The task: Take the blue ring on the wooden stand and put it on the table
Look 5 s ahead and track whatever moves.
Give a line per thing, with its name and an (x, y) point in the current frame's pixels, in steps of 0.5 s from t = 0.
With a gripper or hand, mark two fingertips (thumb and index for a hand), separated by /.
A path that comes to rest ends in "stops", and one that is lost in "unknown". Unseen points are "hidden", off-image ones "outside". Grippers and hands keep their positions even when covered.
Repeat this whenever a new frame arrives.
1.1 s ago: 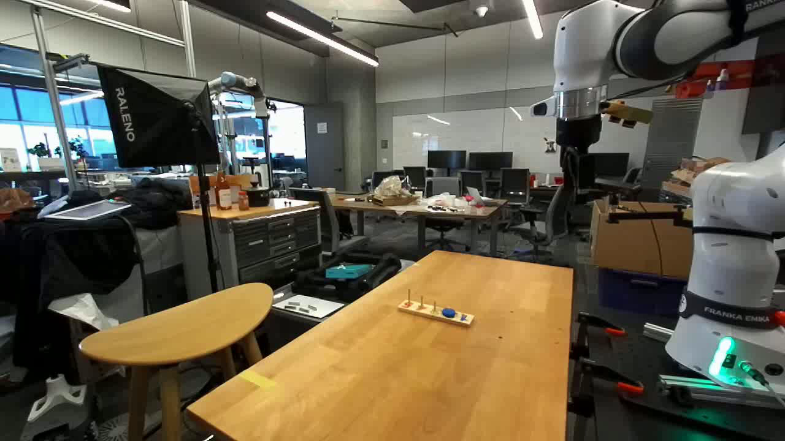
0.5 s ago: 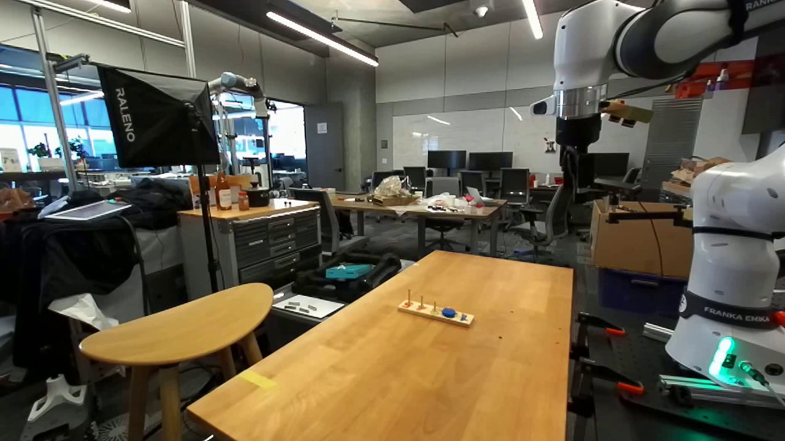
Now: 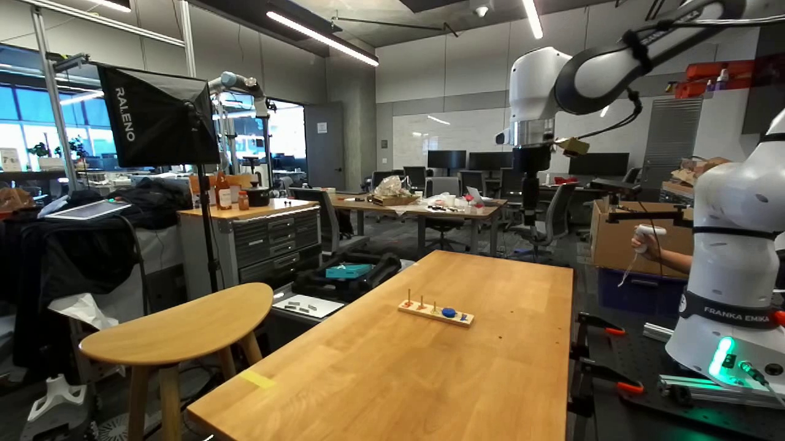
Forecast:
blue ring: (448, 312) (448, 312) (448, 312) (448, 312) (448, 312) (448, 312) (448, 312) (448, 312) (448, 310) (440, 282) (451, 276)
human hand: (645, 232)/(635, 236) (627, 243)/(617, 246) (628, 220)/(619, 227) (626, 215)/(618, 223) (618, 223)/(611, 228) (618, 221)/(610, 227) (618, 219)/(610, 226) (621, 214)/(612, 220) (628, 201)/(618, 206) (636, 213)/(624, 218) (630, 238)/(619, 242)
gripper: (530, 214)/(531, 224) (481, 246)/(471, 252) (467, 273)/(454, 282) (471, 281)/(459, 291) (464, 295)/(451, 306) (462, 309)/(448, 320) (455, 308)/(440, 318) (449, 310)/(439, 316) (450, 307)/(442, 311) (439, 277)/(430, 280) (460, 273)/(450, 276)

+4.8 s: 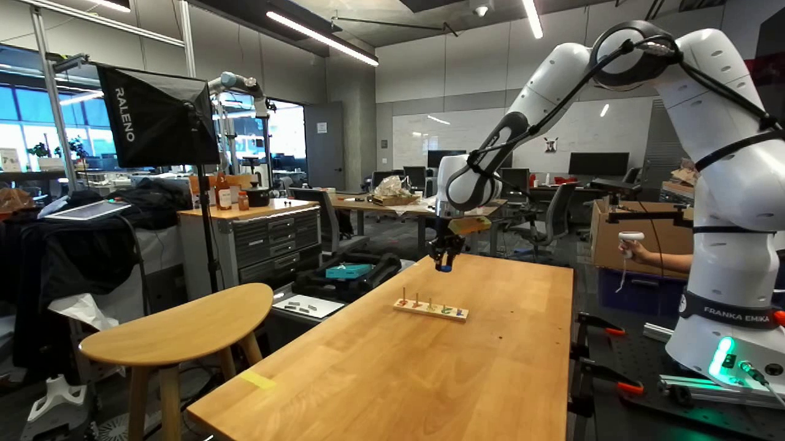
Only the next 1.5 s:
blue ring: (443, 268) (464, 288) (466, 293) (466, 295)
human hand: (630, 239)/(619, 244) (628, 235)/(618, 240) (661, 179)/(650, 180) (681, 160)/(669, 165)
gripper: (448, 267)/(439, 270) (469, 286)/(460, 289) (463, 282)/(446, 289) (469, 241)/(454, 250)

